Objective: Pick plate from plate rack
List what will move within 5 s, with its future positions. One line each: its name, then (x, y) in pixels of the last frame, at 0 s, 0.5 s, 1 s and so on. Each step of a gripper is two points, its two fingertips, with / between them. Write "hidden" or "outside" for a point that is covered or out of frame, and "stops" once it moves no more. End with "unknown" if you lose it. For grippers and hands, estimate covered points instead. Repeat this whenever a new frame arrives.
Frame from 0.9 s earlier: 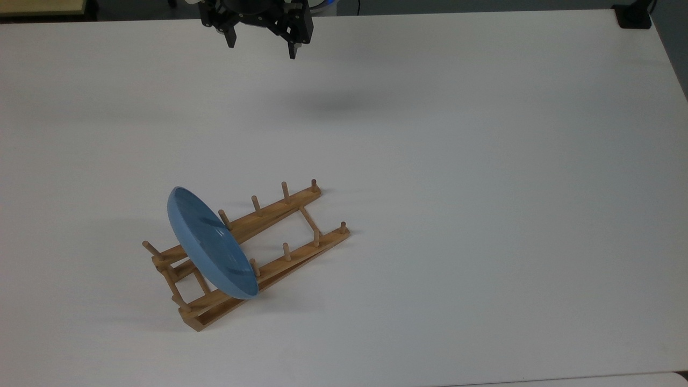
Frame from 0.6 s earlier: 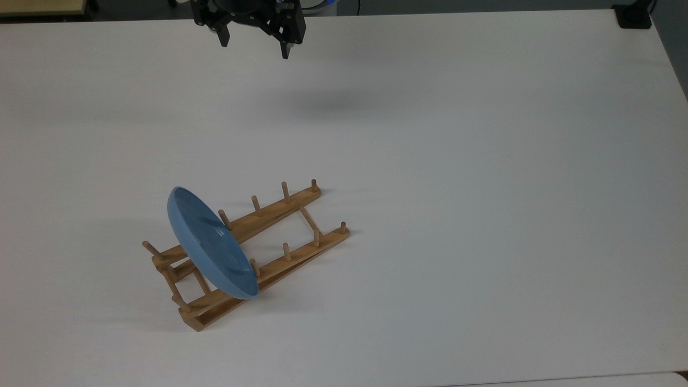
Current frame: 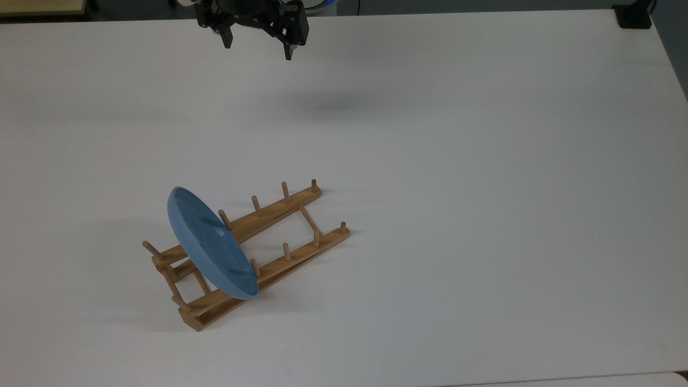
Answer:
blue plate: (213, 243) (213, 243) (213, 243) (213, 243) (210, 243) (205, 245) (202, 243) (192, 215) (245, 159) (273, 107) (267, 116)
gripper: (232, 45)/(287, 56) (225, 48)/(283, 56) (165, 73)/(235, 87) (147, 166)/(202, 176) (143, 205)/(183, 212) (150, 212)/(167, 215) (152, 212)/(157, 213) (116, 166)/(122, 168) (175, 125)/(180, 126) (215, 90)/(218, 90) (215, 117)/(219, 116)

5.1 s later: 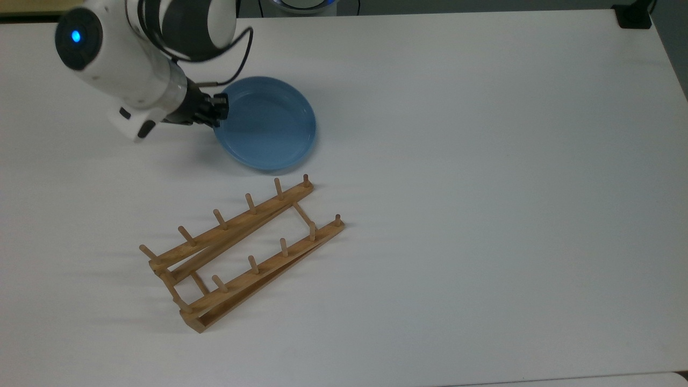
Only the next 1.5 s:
gripper: (216, 124)/(219, 123) (205, 126)/(219, 124) (168, 119)/(214, 116) (189, 48)/(245, 51)

